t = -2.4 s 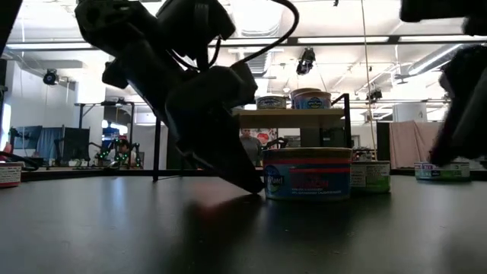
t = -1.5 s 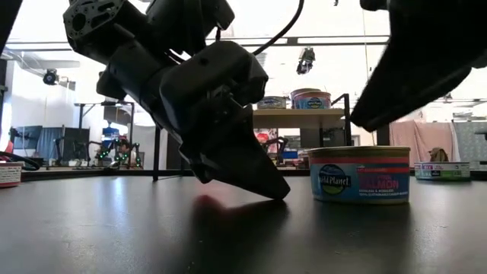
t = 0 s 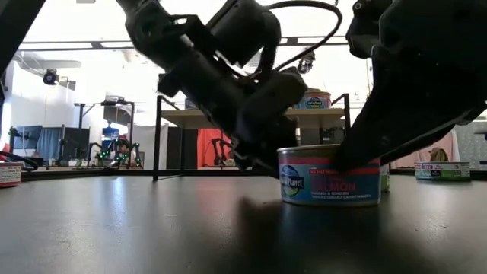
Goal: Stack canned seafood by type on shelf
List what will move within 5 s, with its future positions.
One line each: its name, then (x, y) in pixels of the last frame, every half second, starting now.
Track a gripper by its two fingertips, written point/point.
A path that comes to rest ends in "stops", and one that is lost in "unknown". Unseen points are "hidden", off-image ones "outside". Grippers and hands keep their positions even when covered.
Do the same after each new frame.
blue and pink salmon can: (329, 176) (327, 169) (326, 163) (322, 166) (319, 172) (311, 150) (298, 91) (291, 48) (303, 68) (313, 78) (313, 82)
left gripper: (298, 183)/(292, 179) (295, 187)/(287, 183) (291, 191)/(283, 187) (290, 191)/(281, 188) (273, 192)/(268, 188) (231, 166)/(233, 161) (184, 95)/(187, 92) (156, 38)/(160, 36) (227, 36)/(230, 33) (299, 47)/(299, 44) (312, 62)/(311, 58)
right gripper: (335, 167)/(352, 161) (333, 166)/(355, 162) (331, 165)/(358, 163) (322, 173)/(354, 165) (323, 181)/(343, 168) (320, 159)/(325, 146) (305, 92)/(317, 90) (295, 44)/(312, 49) (309, 65)/(322, 66) (319, 76)/(330, 75) (318, 83)/(330, 82)

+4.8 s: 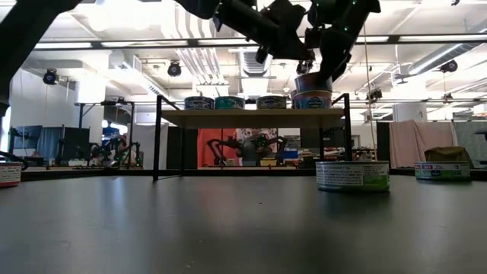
left gripper: (313, 59)/(311, 56) (310, 65)/(311, 62) (298, 72)/(300, 68) (282, 72)/(284, 68) (285, 86)/(287, 82) (287, 84)/(289, 80) (289, 82)/(291, 78) (284, 86)/(286, 83) (286, 87)/(288, 84) (280, 79)/(282, 75) (270, 68)/(273, 65)
right gripper: (318, 84)/(331, 81) (318, 83)/(330, 82) (320, 82)/(330, 84) (327, 88)/(330, 85) (328, 88)/(330, 86) (329, 89)/(331, 86) (330, 89)/(332, 86) (327, 85)/(329, 83) (328, 88)/(330, 85) (322, 80)/(325, 77) (314, 69)/(317, 66)

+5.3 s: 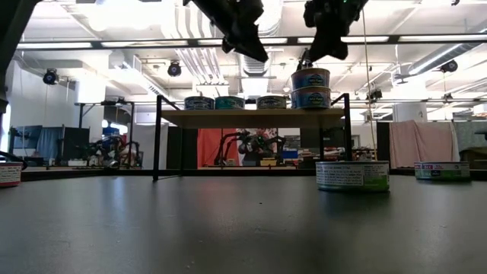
green Bumble Bee tuna can: (353, 177) (353, 177) (353, 177) (353, 177) (351, 177) (332, 177) (136, 183) (83, 184) (189, 183) (260, 183) (276, 183)
left gripper: (265, 62)/(267, 59) (263, 59)/(266, 56) (261, 56)/(265, 53) (270, 64)/(275, 59) (271, 79)/(275, 73) (193, 127)/(199, 121) (98, 180)/(109, 175) (22, 183)/(33, 178) (133, 161)/(141, 155) (204, 154)/(209, 149) (198, 164)/(202, 159)
right gripper: (310, 62)/(313, 60) (307, 61)/(310, 59) (304, 59)/(308, 57) (338, 77)/(342, 75) (374, 106)/(378, 103) (368, 169)/(374, 166) (315, 122)/(313, 117) (311, 120)/(305, 115) (314, 119)/(309, 114) (320, 145)/(315, 139) (328, 198)/(325, 191)

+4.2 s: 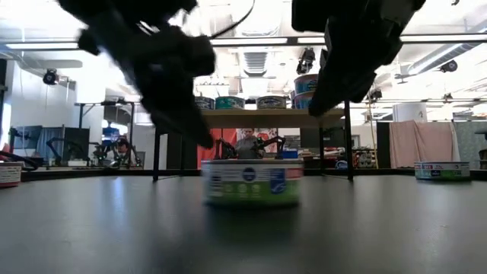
green Bumble Bee tuna can: (252, 183) (268, 183) (280, 182) (287, 181) (259, 182) (218, 181) (207, 180) (226, 179) (247, 179) stops
left gripper: (207, 148)/(212, 143) (201, 159)/(206, 154) (195, 173)/(200, 167) (190, 190)/(195, 185) (174, 199)/(181, 194) (143, 200)/(151, 195) (158, 203)/(166, 197) (215, 194)/(218, 188) (217, 196)/(220, 191) (215, 197)/(218, 192) (213, 199)/(217, 192)
right gripper: (315, 116)/(310, 112) (323, 170)/(320, 164) (335, 196)/(328, 188) (351, 191)/(334, 182) (299, 189)/(301, 182) (252, 169)/(271, 170) (276, 182)/(271, 177) (229, 163)/(238, 160) (267, 157)/(261, 151) (279, 179)/(273, 173) (290, 200)/(285, 195)

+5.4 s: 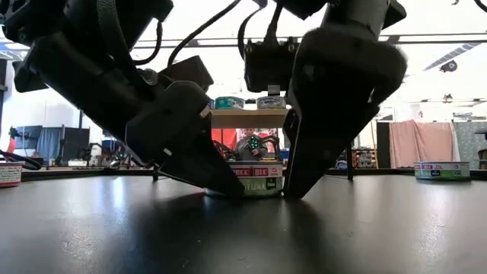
green Bumble Bee tuna can: (244, 180) (259, 180) (269, 180) (259, 169) (267, 174) (276, 179) (272, 179) (271, 179) (275, 178) (278, 179) (271, 163)
left gripper: (240, 196)/(224, 190) (253, 189)/(228, 189) (252, 190)/(230, 190) (265, 183)/(234, 180) (263, 186)/(242, 183) (260, 190)/(250, 186) (264, 199)/(251, 192) (269, 198)/(254, 191) (279, 196)/(261, 190) (287, 195)/(265, 189) (281, 175)/(248, 172)
right gripper: (294, 199)/(286, 195) (318, 180)/(294, 189) (353, 202)/(323, 190) (299, 175)/(282, 180) (353, 177)/(322, 175) (407, 178)/(363, 170) (341, 182)/(321, 179) (333, 194)/(315, 186) (336, 205)/(318, 192) (338, 205)/(321, 192) (321, 186)/(310, 179)

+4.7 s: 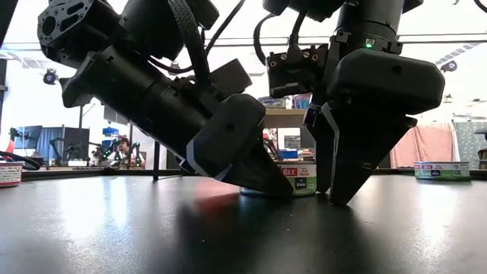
green Bumble Bee tuna can: (279, 179) (266, 153) (252, 87) (249, 77) (246, 80) (250, 88) (253, 99) (251, 101) (250, 101) (255, 101) (263, 103)
left gripper: (289, 195)/(265, 188) (276, 162)/(237, 161) (260, 90)/(228, 95) (255, 79)/(228, 85) (252, 81)/(228, 87) (255, 91)/(230, 95) (257, 105)/(233, 105) (254, 107)/(232, 106) (251, 107)/(231, 107) (245, 104)/(230, 106) (215, 69)/(200, 81)
right gripper: (338, 205)/(322, 192) (310, 174)/(302, 170) (290, 63)/(275, 37) outside (276, 26)/(273, 22) (254, 58)/(250, 54) (240, 82)/(236, 79) (242, 90)/(238, 87) (253, 96)/(250, 94) (258, 98)/(255, 96) (266, 99)/(263, 97)

